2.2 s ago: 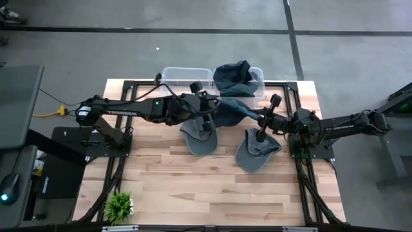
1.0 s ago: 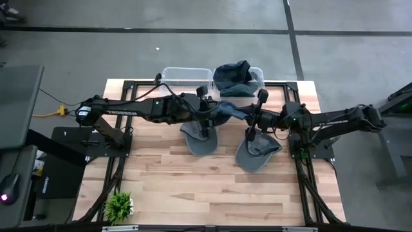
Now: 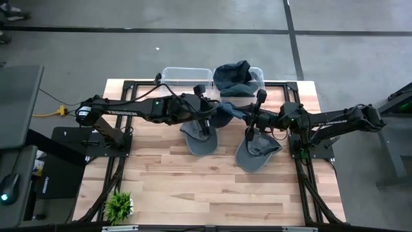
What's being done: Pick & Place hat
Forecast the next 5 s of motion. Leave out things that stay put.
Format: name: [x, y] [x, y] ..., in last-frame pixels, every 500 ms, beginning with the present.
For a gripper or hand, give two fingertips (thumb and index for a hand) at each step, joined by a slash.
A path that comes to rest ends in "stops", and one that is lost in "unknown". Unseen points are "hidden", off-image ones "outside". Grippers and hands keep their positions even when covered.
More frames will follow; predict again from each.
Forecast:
blue denim cap: [223, 114] [227, 101] [225, 80] [218, 61] [218, 50] [226, 51] [231, 54] [235, 62] [237, 63] [237, 59] [235, 56]
hand on the left: outside outside outside outside [187, 224]/[184, 211] [198, 217]/[200, 203] [202, 217]/[206, 202] [205, 221]/[211, 207] [207, 225]/[214, 214] [208, 229]/[213, 221] [207, 230]/[213, 224]
robot's left gripper: [223, 106]/[223, 106] [220, 97]/[220, 97] [216, 69]/[216, 69] [209, 41]/[209, 41] [213, 36]/[213, 36] [221, 38]/[221, 38] [222, 40]/[222, 40] [226, 46]/[226, 46] [234, 64]/[234, 64] [239, 72]/[239, 72] [230, 39]/[230, 39]
robot's right gripper: [232, 111]/[232, 109] [241, 91]/[247, 84] [249, 79]/[256, 73] [242, 93]/[247, 86] [245, 93]/[249, 86] [244, 95]/[249, 88] [245, 97]/[249, 90] [248, 95]/[252, 89] [251, 88]/[257, 81] [252, 86]/[257, 80] [254, 87]/[260, 80]

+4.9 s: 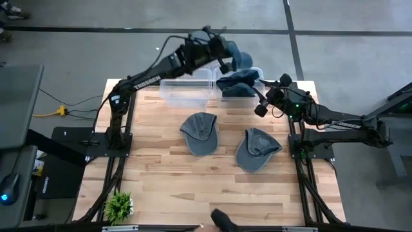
blue denim cap: [237, 56] [228, 55] [232, 61] [233, 64] [232, 66] [231, 68] [230, 70] [231, 72] [232, 73] stops
hand on the left: [208, 231]/[213, 227] [203, 225]/[210, 214] [206, 226]/[216, 215] [207, 227]/[217, 216] [207, 228]/[217, 217] [207, 229]/[217, 219] [207, 230]/[216, 220] [206, 229]/[214, 218] [209, 230]/[218, 221] [210, 231]/[219, 226] [210, 231]/[219, 226]
robot's left gripper: [232, 42]/[232, 42] [224, 37]/[224, 37] [231, 47]/[231, 47] [231, 50]/[231, 50] [231, 52]/[231, 52] [233, 55]/[233, 55] [231, 62]/[231, 62] [229, 59]/[229, 59] [232, 60]/[232, 60] [233, 67]/[233, 67] [232, 68]/[232, 68]
robot's right gripper: [253, 87]/[258, 80] [260, 81]/[266, 75] [246, 77]/[251, 69] [232, 74]/[237, 65] [228, 72]/[237, 59] [227, 71]/[235, 58] [230, 68]/[238, 56] [234, 72]/[242, 60] [227, 79]/[234, 66] [233, 68]/[242, 57] [231, 70]/[238, 56]

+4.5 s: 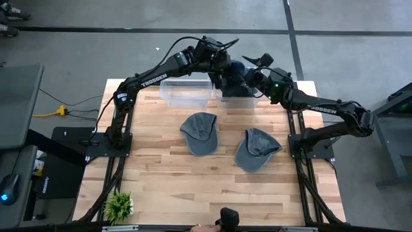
blue denim cap: [233, 74] [233, 75] [233, 76] [233, 77] [233, 76] [234, 76] [234, 74] [234, 69] [234, 62] [237, 59] [238, 64]
hand on the left: [210, 231]/[219, 226] [210, 231]/[219, 226] [210, 231]/[219, 227] [210, 231]/[219, 227] [209, 231]/[219, 227] [209, 231]/[219, 227] [207, 231]/[218, 226] [201, 231]/[212, 226] [192, 230]/[199, 219] [189, 226]/[192, 210] [190, 225]/[192, 208]
robot's left gripper: [233, 67]/[233, 67] [232, 68]/[232, 68] [232, 70]/[232, 70] [232, 71]/[232, 71] [233, 73]/[233, 73] [233, 72]/[233, 72] [232, 69]/[232, 71] [228, 61]/[229, 71] [219, 48]/[221, 58] [210, 41]/[214, 51] [213, 44]/[217, 54]
robot's right gripper: [233, 68]/[242, 57] [231, 70]/[238, 56] [226, 73]/[232, 59] [233, 65]/[238, 55] [231, 68]/[235, 58] [233, 65]/[233, 64] [235, 62]/[235, 62] [238, 56]/[238, 56] [240, 49]/[240, 49] [247, 44]/[247, 44] [240, 57]/[240, 57]

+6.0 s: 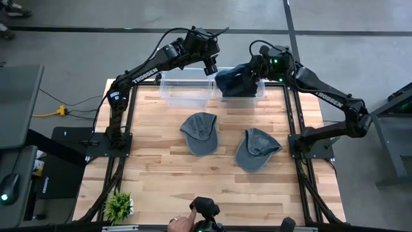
hand on the left: [191, 226]/[194, 209] [192, 227]/[195, 209] [192, 227]/[195, 209] [193, 227]/[196, 210] [192, 228]/[195, 212] [189, 229]/[191, 213] [188, 230]/[191, 217] [188, 231]/[190, 220] [187, 231]/[189, 220] stops
robot's left gripper: [213, 44]/[217, 54] [214, 45]/[218, 55] [214, 45]/[217, 55] [215, 46]/[218, 56] [214, 47]/[217, 57] [211, 49]/[214, 59] [212, 51]/[215, 61] [211, 51]/[214, 61] [210, 50]/[213, 61] stops
robot's right gripper: [239, 66]/[239, 66] [241, 64]/[241, 64] [247, 59]/[247, 58] [243, 63]/[244, 63] [248, 65]/[248, 65] [245, 76]/[245, 76] [246, 78]/[246, 77] [246, 77]/[246, 77] [245, 77]/[247, 75] [243, 82]/[247, 75] [246, 80]/[250, 71]

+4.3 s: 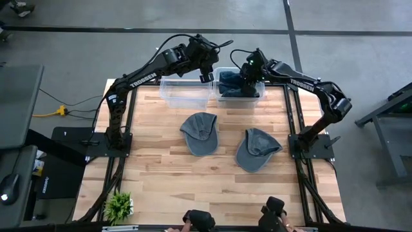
hand on the right: [281, 229]/[283, 215] [284, 229]/[286, 216] [292, 231]/[296, 223] outside outside outside outside outside outside outside outside
robot's left gripper: [209, 51]/[212, 61] [208, 50]/[210, 60] [208, 50]/[211, 60] [209, 60]/[211, 69] [220, 94]/[220, 103] [224, 127]/[223, 137] [231, 137]/[231, 145] stops
robot's right gripper: [243, 81]/[246, 75] [245, 82]/[248, 74] [249, 78]/[253, 70] [253, 84]/[257, 75] [260, 116]/[259, 106] [275, 143]/[274, 134] [280, 152]/[280, 142] [276, 154]/[276, 145] [275, 158]/[275, 149] [271, 163]/[271, 154] [270, 160]/[270, 156]

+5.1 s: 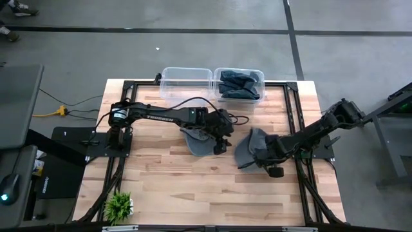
gray baseball cap: [255, 150] [250, 148] [245, 140] [244, 129] [241, 119] [237, 111] [237, 108] [238, 106] stops
robot's left gripper: [230, 137]/[231, 145] [225, 128]/[227, 137] [223, 113]/[225, 121] [223, 101]/[227, 108] [222, 88]/[225, 95] [220, 87]/[224, 92] [221, 87]/[224, 91] [217, 87]/[221, 92] [218, 92]/[222, 97] [219, 97]/[223, 102] [220, 100]/[221, 100]
robot's right gripper: [270, 159]/[270, 158] [265, 156]/[265, 156] [262, 145]/[262, 145] [261, 129]/[261, 129] [253, 120]/[253, 120] [250, 110]/[250, 110] [250, 108]/[250, 108] [251, 107]/[251, 107] [250, 103]/[250, 103] stops

